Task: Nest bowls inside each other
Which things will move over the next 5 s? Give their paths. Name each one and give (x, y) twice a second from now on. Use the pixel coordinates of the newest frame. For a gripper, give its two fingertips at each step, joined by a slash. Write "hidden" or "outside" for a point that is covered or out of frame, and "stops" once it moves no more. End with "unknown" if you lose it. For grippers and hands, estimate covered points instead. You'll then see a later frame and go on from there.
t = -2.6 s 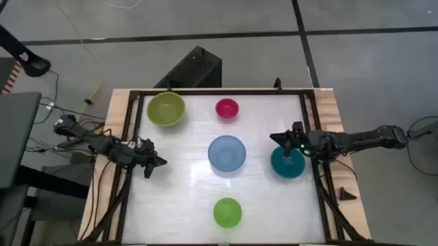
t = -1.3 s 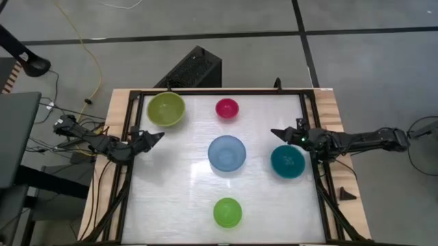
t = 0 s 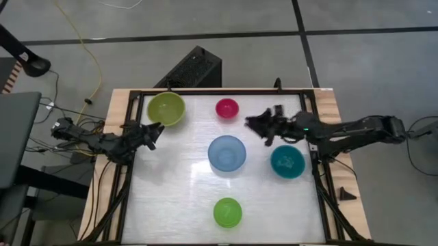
large olive green bowl: (166, 109) (166, 109) (166, 109) (166, 109) (166, 109) (168, 109) (184, 113) (197, 120) (203, 127) (210, 135) (213, 138)
light blue bowl: (227, 154) (227, 154) (227, 154) (222, 138) (219, 125) (221, 117) (230, 108) (230, 110) (222, 119) (215, 128) (212, 134)
robot's left gripper: (160, 122)/(164, 125) (157, 116)/(161, 119) (157, 116)/(161, 118) (155, 114)/(160, 117) (157, 115)/(159, 116) (167, 113)/(167, 113) (193, 124)/(193, 124) (209, 144)/(209, 144) (210, 144)/(210, 144) (189, 114)/(189, 114) (175, 108)/(175, 108)
robot's right gripper: (244, 125)/(245, 119) (233, 167)/(231, 157) (235, 177)/(233, 168) (226, 160)/(226, 159) (217, 140)/(217, 139) (219, 134)/(219, 133) (229, 121)/(229, 120) (243, 118)/(243, 117) (244, 137)/(244, 136) (214, 150)/(214, 149) (212, 149)/(211, 148)

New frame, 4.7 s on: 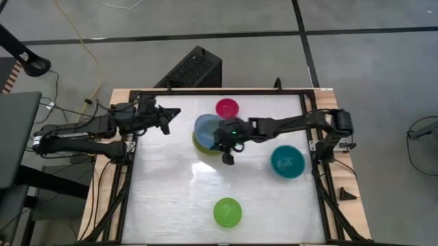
light blue bowl: (211, 132) (213, 135) (214, 138) (215, 139) (215, 139) (215, 139) (215, 139) (215, 139) (215, 139) (216, 141) (216, 143)
teal bowl: (287, 162) (287, 162) (287, 162) (284, 161) (275, 159) (266, 156) (252, 146) (233, 133) (220, 134) (217, 138) (216, 142)
robot's left gripper: (180, 109)/(180, 109) (175, 108)/(175, 108) (175, 110)/(175, 110) (175, 112)/(175, 112) (175, 113)/(175, 113) (175, 113)/(175, 113) (175, 112)/(175, 112) (178, 113)/(178, 113) (178, 113)/(178, 113) (178, 113)/(178, 113) (182, 130)/(182, 130)
robot's right gripper: (210, 149)/(210, 148) (212, 152)/(212, 149) (216, 152)/(218, 142) (264, 173)/(267, 164) (281, 183)/(285, 175) (275, 180)/(277, 177) (247, 157)/(248, 156) (233, 141)/(233, 140) (218, 148)/(218, 146) (216, 157)/(216, 153) (213, 148)/(215, 139)

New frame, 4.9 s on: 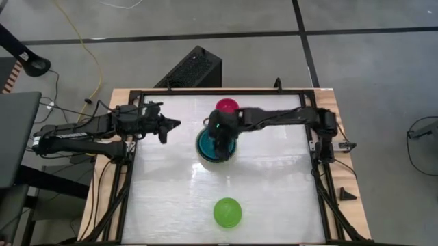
small lime green bowl: (227, 213) (227, 213) (227, 213) (231, 214) (236, 215) (241, 213) (241, 168) (230, 148) (213, 143) stops
robot's left gripper: (181, 121)/(181, 121) (194, 170)/(194, 170) (208, 198)/(208, 198) (219, 210)/(223, 213) (224, 206)/(229, 209) (236, 204)/(236, 204) (251, 160)/(251, 160) (210, 134)/(210, 134) (207, 135)/(207, 135) (207, 131)/(212, 136) (205, 105)/(210, 110)
robot's right gripper: (212, 153)/(213, 145) (238, 125)/(241, 116) (276, 123)/(279, 116) (300, 125)/(303, 118) (302, 130)/(304, 122) (303, 131)/(305, 123) (298, 138)/(300, 130) (282, 151)/(284, 143) (273, 141)/(275, 134) (263, 136)/(265, 129) (242, 129)/(243, 122)

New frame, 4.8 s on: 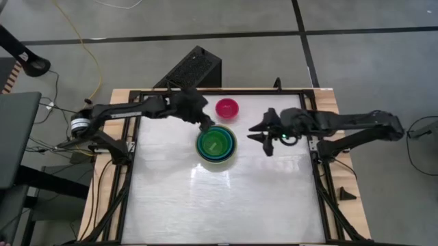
large olive green bowl: (216, 144) (216, 144) (216, 144) (216, 144) (216, 144) (216, 144) (215, 144) (214, 144) (214, 144) (222, 138) (224, 137)
light blue bowl: (216, 143) (216, 143) (216, 143) (216, 143) (216, 143) (216, 143) (215, 143) (214, 143) (214, 143) (222, 138) (224, 137)
teal bowl: (215, 143) (215, 143) (215, 143) (215, 143) (215, 143) (215, 143) (214, 143) (214, 143) (213, 143) (222, 138) (225, 137)
small lime green bowl: (214, 143) (214, 143) (214, 143) (214, 143) (214, 143) (214, 143) (214, 143) (213, 143) (212, 143) (221, 138) (224, 137)
small pink bowl: (227, 109) (227, 109) (227, 109) (227, 109) (229, 107) (232, 104) (225, 116) (219, 129) (212, 141) (221, 138) (223, 137)
robot's left gripper: (210, 118)/(215, 123) (184, 97)/(188, 103) (172, 111)/(175, 114) (174, 115)/(176, 118) (174, 118)/(176, 121) (174, 116)/(176, 119) (174, 117)/(176, 120) (175, 119)/(178, 123) (179, 123)/(183, 127) stops
robot's right gripper: (249, 137)/(250, 129) (244, 117)/(245, 111) (240, 117)/(240, 112) (235, 116)/(234, 110) (236, 121)/(234, 116) (234, 120)/(233, 117) (230, 123)/(229, 122) (217, 142)/(216, 141) (215, 156)/(215, 154) (223, 151)/(222, 147) (224, 151)/(225, 140)

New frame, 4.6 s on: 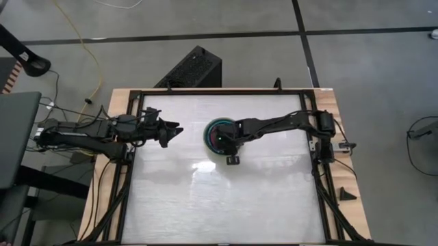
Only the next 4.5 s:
robot's left gripper: (180, 123)/(183, 128) (180, 123)/(183, 128) (161, 114)/(161, 121) (160, 123)/(160, 129) (163, 127)/(163, 132) (169, 133)/(169, 139) (170, 135)/(171, 140) (170, 135)/(172, 142) (171, 137)/(172, 145) (171, 137)/(172, 145)
robot's right gripper: (224, 152)/(224, 147) (221, 149)/(221, 139) (249, 123)/(250, 114) (274, 129)/(275, 121) (279, 139)/(279, 132) (283, 143)/(283, 136) (281, 145)/(281, 138) (278, 147)/(279, 139) (278, 145)/(280, 137) (278, 148)/(279, 140)

